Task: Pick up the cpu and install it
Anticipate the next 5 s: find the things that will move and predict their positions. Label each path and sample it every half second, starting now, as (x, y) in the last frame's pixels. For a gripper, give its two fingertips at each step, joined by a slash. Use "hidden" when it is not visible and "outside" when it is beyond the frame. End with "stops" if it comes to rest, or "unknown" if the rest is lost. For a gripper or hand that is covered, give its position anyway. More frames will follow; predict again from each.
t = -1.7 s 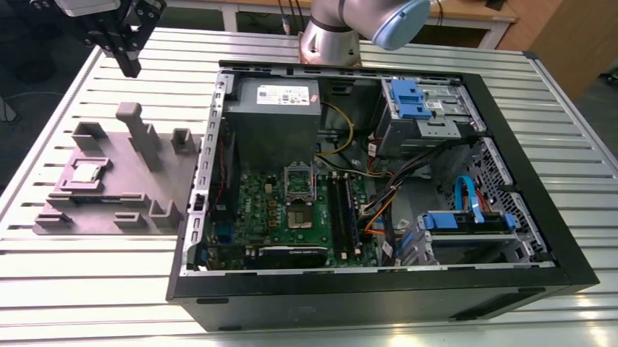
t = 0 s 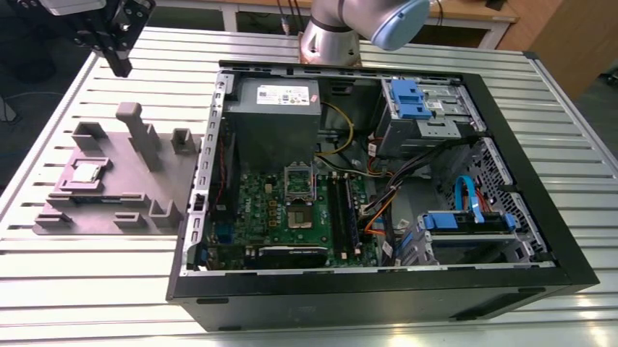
gripper: (125, 78)/(125, 78) (117, 78)/(117, 78) (112, 77)/(112, 77) (111, 77)/(110, 77) (109, 77)/(109, 77) (108, 77)/(107, 77) (106, 77)/(105, 77) (103, 77)/(102, 77) (99, 77)/(98, 77) stops

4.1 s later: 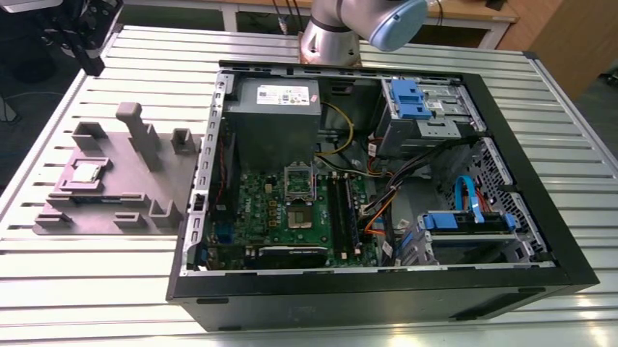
gripper: (98, 77)/(98, 77) (95, 78)/(95, 78) (94, 78)/(94, 78) (92, 78)/(91, 78) (77, 78)/(76, 78) (62, 78)/(61, 78) (55, 76)/(55, 76) (52, 76)/(52, 76) (50, 78)/(49, 78) (47, 78)/(47, 78) (39, 78)/(39, 78)

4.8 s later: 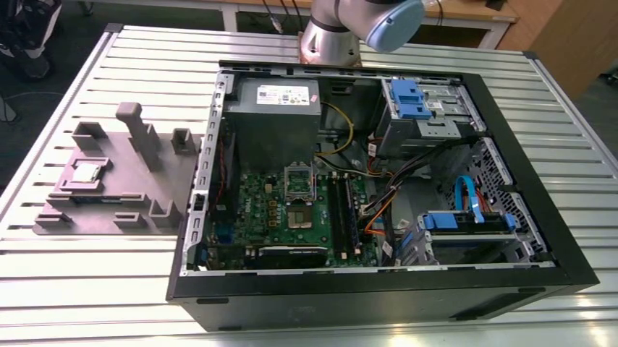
gripper: (43, 78)/(42, 78) (33, 78)/(33, 78) (23, 78)/(23, 78) (18, 77)/(18, 77) (18, 77)/(17, 77) (18, 77)/(17, 77) (22, 78)/(13, 77) (30, 77)/(5, 76) (38, 76)/outside (43, 74)/outside (46, 72)/outside

